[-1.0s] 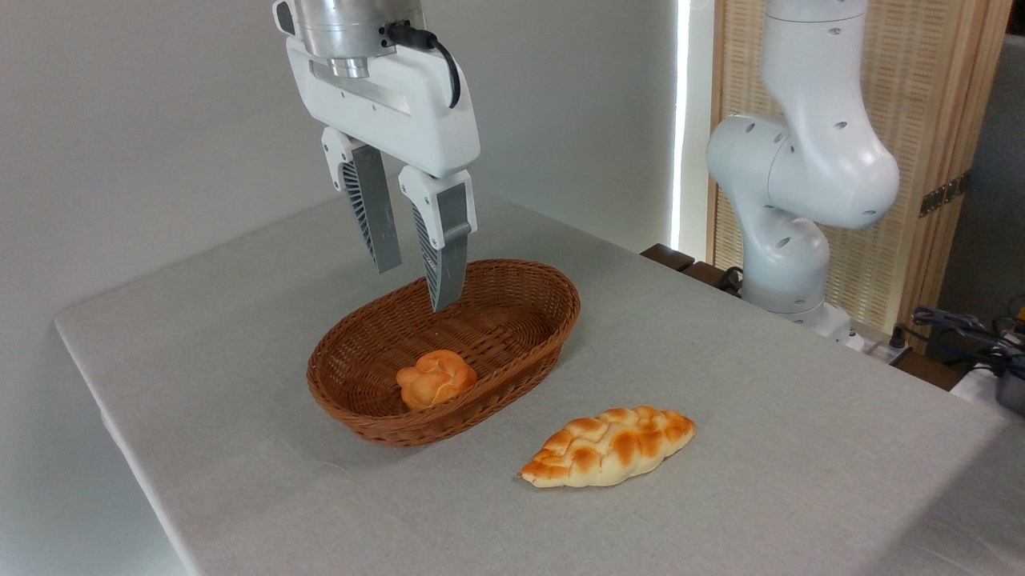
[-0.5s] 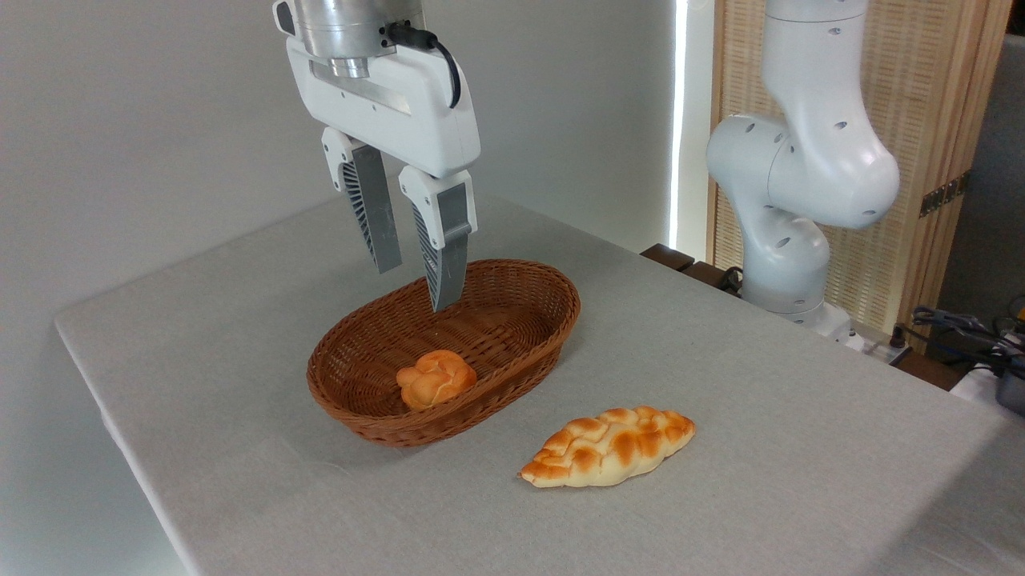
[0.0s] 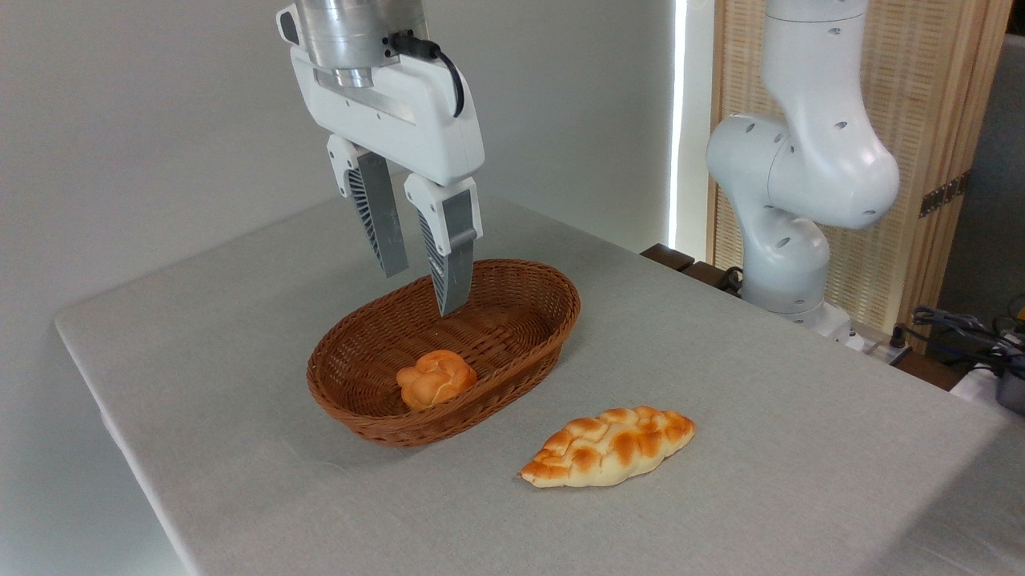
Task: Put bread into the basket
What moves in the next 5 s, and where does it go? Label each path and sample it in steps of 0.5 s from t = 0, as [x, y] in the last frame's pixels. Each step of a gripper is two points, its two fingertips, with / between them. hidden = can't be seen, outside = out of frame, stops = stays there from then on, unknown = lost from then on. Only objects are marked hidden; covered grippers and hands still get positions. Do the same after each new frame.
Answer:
long braided bread loaf: [609, 446] [609, 446] [609, 446] [609, 448] [610, 449] [611, 449] [611, 446] [563, 375] [473, 279] [449, 286] [467, 316]
white gripper with gray fingers: [396, 272]/[453, 310] [474, 282]/[525, 323] [565, 367]/[613, 415] [591, 404]/[634, 458] [598, 415]/[639, 469] [605, 423]/[644, 475] [607, 423]/[644, 473] [561, 353]/[594, 397] [476, 261]/[501, 297] [453, 270]/[475, 304] [463, 281]/[488, 316]

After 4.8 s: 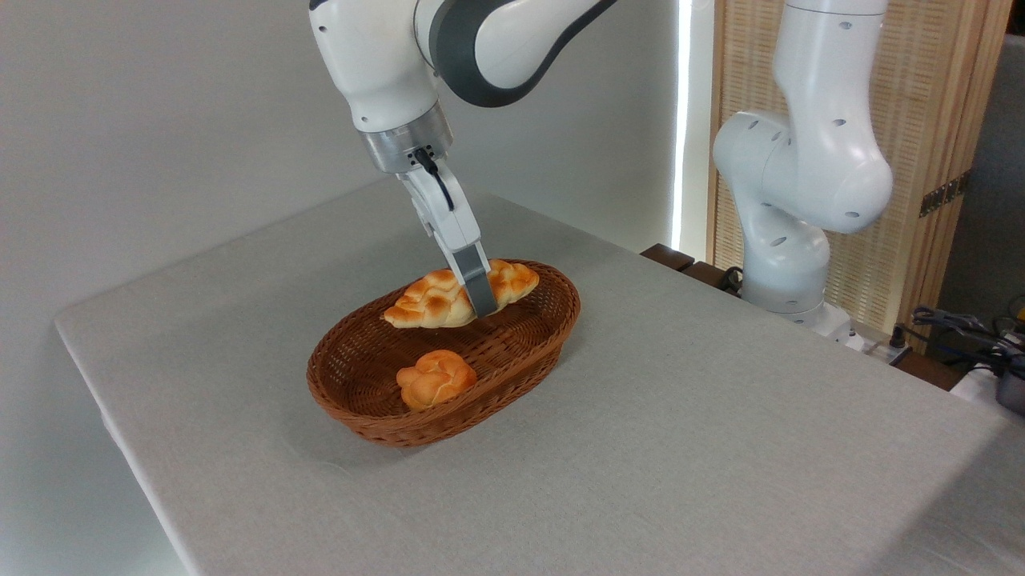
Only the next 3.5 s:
long braided bread loaf: [460, 294] [479, 347] stops
white gripper with gray fingers: [464, 280]/[487, 314] [461, 283]/[489, 320] [412, 250]/[457, 288] [383, 236]/[440, 275] [383, 252]/[441, 291] [384, 264]/[443, 303] [390, 267]/[448, 305] [396, 270]/[453, 307]

